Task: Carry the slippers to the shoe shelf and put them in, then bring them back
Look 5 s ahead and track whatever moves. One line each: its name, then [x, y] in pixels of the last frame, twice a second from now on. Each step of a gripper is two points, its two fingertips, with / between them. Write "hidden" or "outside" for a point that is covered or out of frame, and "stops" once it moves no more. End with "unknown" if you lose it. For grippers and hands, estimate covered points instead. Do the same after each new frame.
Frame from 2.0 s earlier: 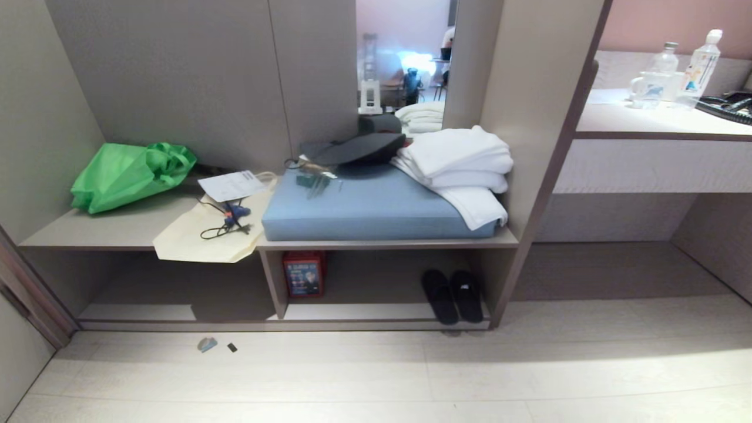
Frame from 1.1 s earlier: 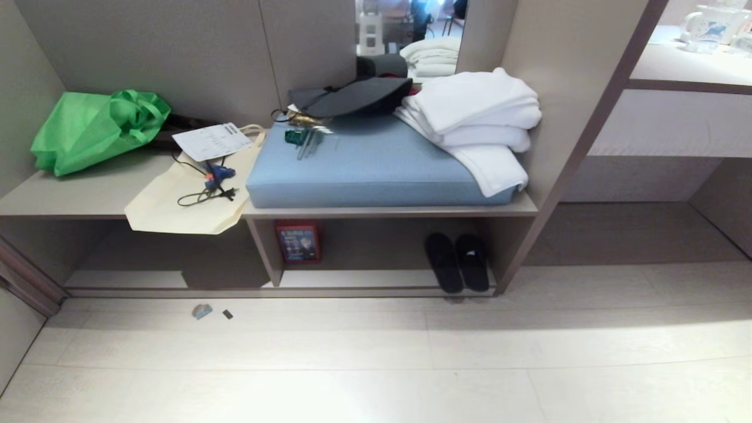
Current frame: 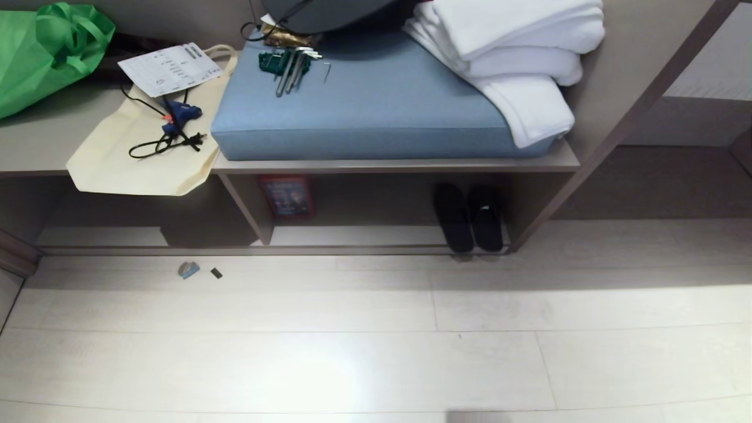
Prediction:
dark grey slipper: [454, 217] [459, 196] [467, 174] [478, 150] [490, 123] [508, 91] [532, 58] [564, 25] [576, 15] [583, 10] [590, 5]
dark grey slipper: [485, 217] [494, 196] [505, 174] [518, 151] [535, 124] [559, 93] [589, 60] [629, 29] [644, 18] [653, 13] [663, 7]

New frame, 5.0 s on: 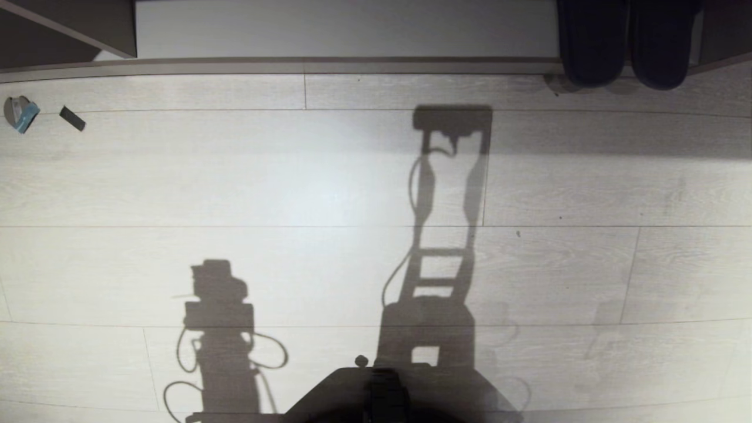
robot's right gripper: outside outside outside [663, 42]/[694, 35] [627, 36]/[692, 24] [616, 5]/outside outside outside outside outside outside

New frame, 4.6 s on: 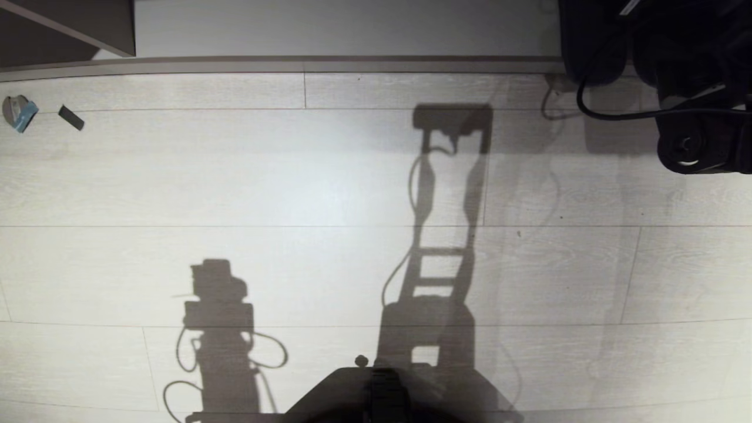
dark grey slipper: [590, 5] [597, 3] [603, 1] [613, 7] [635, 43] [728, 115] [749, 285] [724, 371] [693, 414] stops
dark grey slipper: [663, 7] [669, 5] [674, 2] [687, 8] [727, 48] hidden hidden hidden [751, 382] stops
robot's right gripper: outside outside outside outside [633, 43]/[636, 43] outside outside outside outside stops

